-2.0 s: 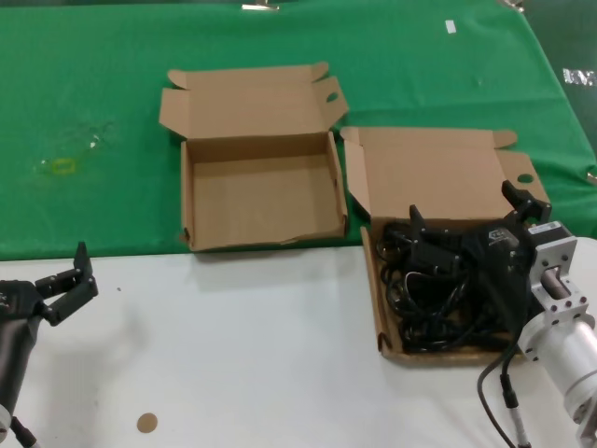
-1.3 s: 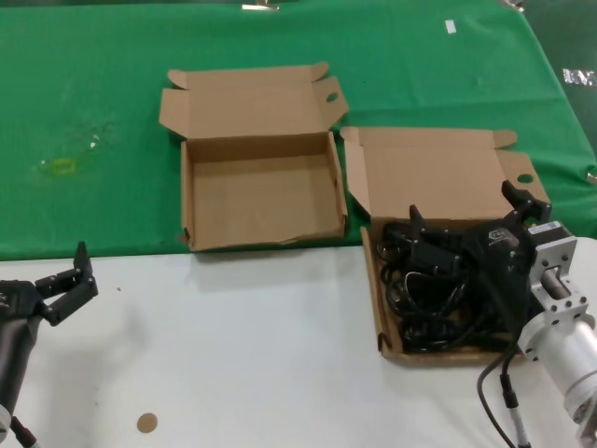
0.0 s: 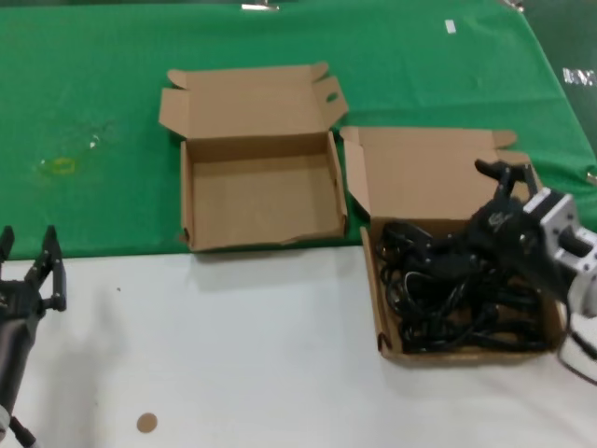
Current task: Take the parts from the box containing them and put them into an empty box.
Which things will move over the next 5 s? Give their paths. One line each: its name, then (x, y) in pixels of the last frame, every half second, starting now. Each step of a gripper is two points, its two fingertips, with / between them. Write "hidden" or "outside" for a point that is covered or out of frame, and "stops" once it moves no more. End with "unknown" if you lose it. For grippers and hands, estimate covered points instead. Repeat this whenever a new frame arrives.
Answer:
black bundled power cord: (451, 288) (451, 288) (451, 288) (451, 288) (451, 288) (451, 285) (453, 277) (395, 245) (321, 208) (248, 171) (249, 180)
robot's left gripper: (12, 236)/(58, 233) (28, 232)/(44, 231) stops
robot's right gripper: (414, 228)/(481, 164) (453, 255)/(474, 162) (482, 300)/(468, 207) (489, 317)/(465, 229) (479, 310)/(461, 241) (475, 300)/(463, 256) (472, 291)/(467, 274) (438, 229)/(435, 213) (336, 173)/(335, 157) (271, 181)/(269, 165) (259, 177)/(257, 163)

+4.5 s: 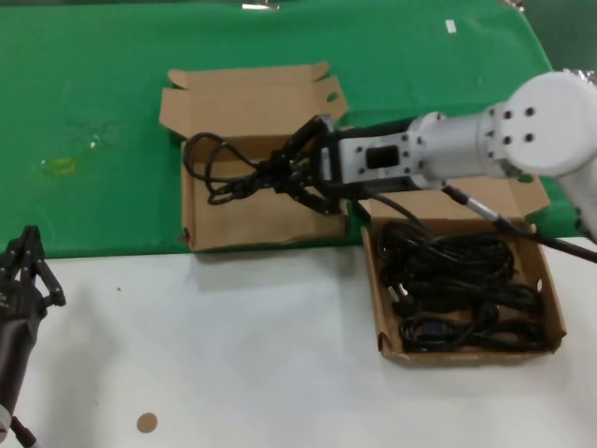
black bundled power cord: (248, 171) (249, 180) (249, 189) (250, 197) stops
robot's left gripper: (32, 232)/(40, 231) (32, 232)/(40, 231) (32, 232)/(40, 231) (32, 232)/(40, 231) (32, 232)/(40, 231) (31, 232)/(40, 231) (20, 234)/(51, 232) (4, 239)/(65, 235) outside/(80, 241) outside/(84, 243) outside/(84, 243)
robot's right gripper: (271, 181)/(269, 165) (259, 177)/(257, 163) (265, 178)/(263, 163) (271, 183)/(267, 156) (282, 186)/(276, 128) (285, 192)/(279, 111) (268, 202)/(282, 112) (269, 200)/(310, 118) (299, 197)/(363, 130) (353, 200)/(433, 155) (415, 211)/(503, 186)

